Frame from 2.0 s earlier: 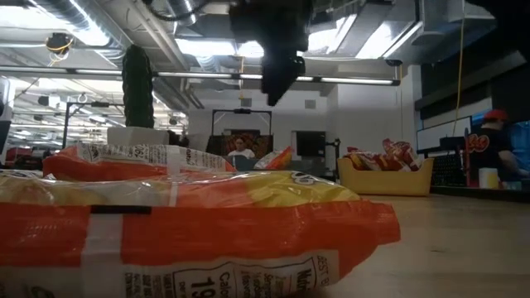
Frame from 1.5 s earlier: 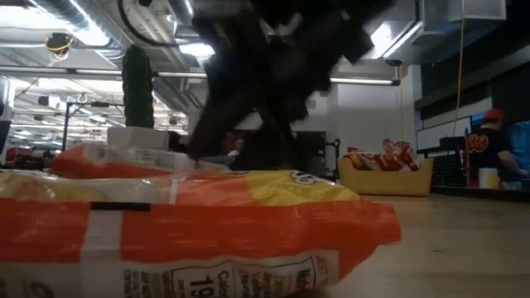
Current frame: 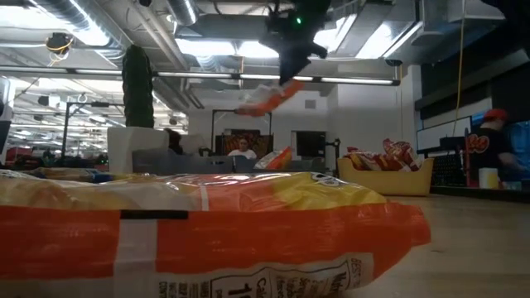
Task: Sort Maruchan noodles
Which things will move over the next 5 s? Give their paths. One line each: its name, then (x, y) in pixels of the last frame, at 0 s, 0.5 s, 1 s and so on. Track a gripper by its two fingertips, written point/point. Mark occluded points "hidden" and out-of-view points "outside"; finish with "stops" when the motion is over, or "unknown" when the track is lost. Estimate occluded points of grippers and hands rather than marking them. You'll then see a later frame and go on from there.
orange ramen packet: (269, 98) (275, 138) (270, 147) (266, 149) stops
orange ramen packet: (205, 241) (205, 241) (205, 241) (205, 241) (205, 241) (223, 239) (310, 227) (397, 215) (454, 206) (468, 202) (482, 198)
robot's right gripper: (281, 84)/(281, 84) (286, 121)/(286, 121) (276, 133)/(276, 133) (265, 134)/(269, 133) (277, 117)/(283, 118) (287, 86)/(289, 107) (217, 90)/(212, 98) (282, 201)/(278, 199) (461, 145)/(457, 143) (504, 111)/(502, 112) (482, 185)/(516, 193)

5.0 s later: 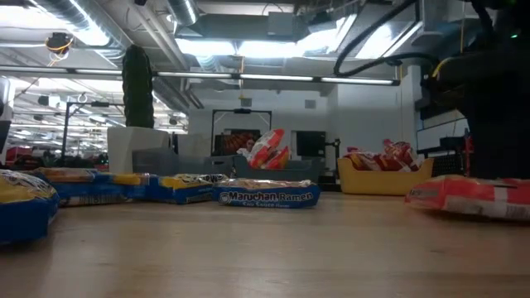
orange ramen packet: (482, 198) (473, 200) (461, 200) (433, 195) (371, 139) (329, 116) (317, 139) (310, 149) (306, 151) (296, 134) (298, 126)
robot's right gripper: (482, 185)/(516, 193) (512, 158)/outside (477, 199)/(519, 215) (444, 197)/(447, 198) (371, 121)/(371, 121) (341, 101)/(341, 101) (326, 138)/(326, 138) (314, 137)/(314, 137) (314, 145)/(314, 145) (300, 125)/(300, 125) (314, 116)/(314, 116)

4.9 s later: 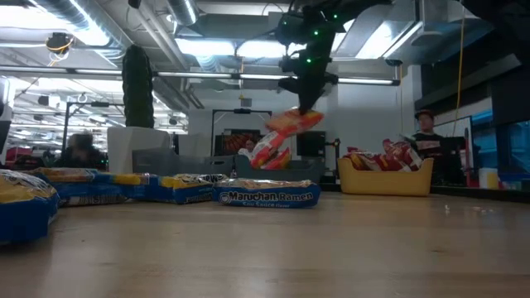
orange ramen packet: (267, 149) (268, 149) (253, 149) (235, 148) (239, 148) (264, 147) (272, 150) (270, 149) (261, 145) (257, 143) (258, 142)
orange ramen packet: (295, 122) (309, 145) (288, 152) (272, 149) (278, 150) (300, 153) (306, 155) (303, 154) (289, 150) (283, 149) (287, 151)
orange ramen packet: (274, 161) (276, 161) (259, 162) (239, 162) (242, 161) (271, 159) (282, 161) (281, 161) (275, 160) stops
dark teal plastic bin: (278, 174) (278, 174) (258, 173) (241, 172) (242, 171) (265, 169) (272, 172) (272, 172) (267, 172) stops
gray plastic bin: (183, 171) (183, 171) (159, 170) (133, 169) (128, 168) stops
robot's left gripper: outside outside outside outside (204, 41)/(204, 40) (201, 110)/(201, 109) (224, 137)/(224, 137) (230, 161)/(230, 161) stops
robot's right gripper: (304, 114)/(304, 114) (314, 134)/(314, 134) (289, 143)/(289, 143) (275, 141)/(275, 141) (279, 143)/(280, 143) (307, 147)/(307, 147) (307, 147)/(307, 147) (305, 147)/(305, 147) (277, 141)/(277, 142) (279, 143)/(279, 143) (290, 148)/(290, 148)

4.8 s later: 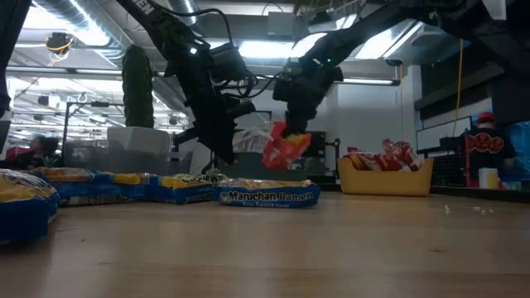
orange ramen packet: (258, 142) (259, 143) (261, 145) (262, 146) (262, 146) (261, 145) (261, 145) (261, 145) (259, 145) (261, 148) (262, 152)
robot's left gripper: (232, 162)/(232, 162) (232, 162)/(232, 162) (233, 161)/(233, 161) (232, 162)/(232, 162) (232, 162)/(232, 162) (232, 162)/(232, 162) (232, 162)/(232, 162) (232, 162)/(232, 162) (240, 147)/(240, 147) (240, 87)/(240, 87) (239, 71)/(239, 71)
robot's right gripper: (282, 135)/(282, 136) (285, 156)/(285, 156) (286, 157)/(285, 158) (290, 136)/(288, 135) (283, 141)/(282, 139) (286, 154)/(286, 152) (287, 141)/(287, 140) (288, 155)/(289, 154) (278, 122)/(276, 122) (270, 143)/(267, 142) (273, 138)/(271, 138)

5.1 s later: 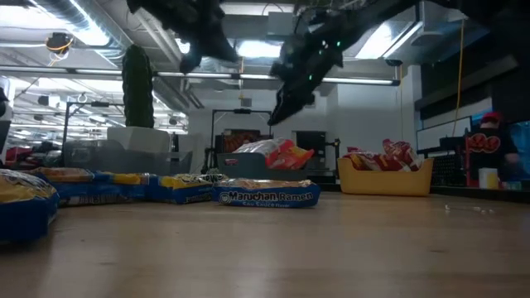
blue ramen packet: (267, 194) (267, 194) (267, 194) (254, 186) (224, 159) (232, 171) (249, 190) (249, 190) (253, 190) stops
blue ramen packet: (187, 189) (187, 189) (187, 189) (186, 189) (175, 188) (169, 188) stops
robot's left gripper: (238, 62)/(238, 62) outside outside outside outside outside outside outside outside outside outside
robot's right gripper: (271, 126)/(269, 126) (298, 124)/(288, 128) (299, 171)/(292, 174) (303, 193)/(301, 194) (273, 151)/(273, 151) (222, 76)/(222, 76) (260, 134)/(245, 131) (274, 185)/(257, 168) (275, 177)/(256, 160) (276, 206)/(258, 180) (277, 202)/(276, 195)

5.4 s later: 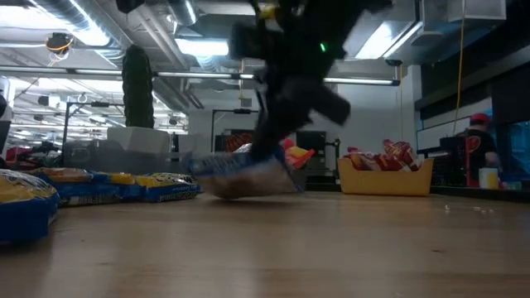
blue ramen packet: (243, 175) (212, 132) (181, 89) (158, 100) (159, 119) (160, 136) (166, 148) (171, 159) stops
robot's right gripper: (257, 156)/(257, 156) (223, 98)/(223, 98) (193, 63)/(193, 63) (171, 73)/(171, 73) (165, 103)/(165, 103) (167, 115)/(167, 115) (173, 126)/(173, 126) (180, 136)/(182, 136) (184, 121)/(191, 119) (161, 134)/(155, 125) (163, 194)/(150, 175)

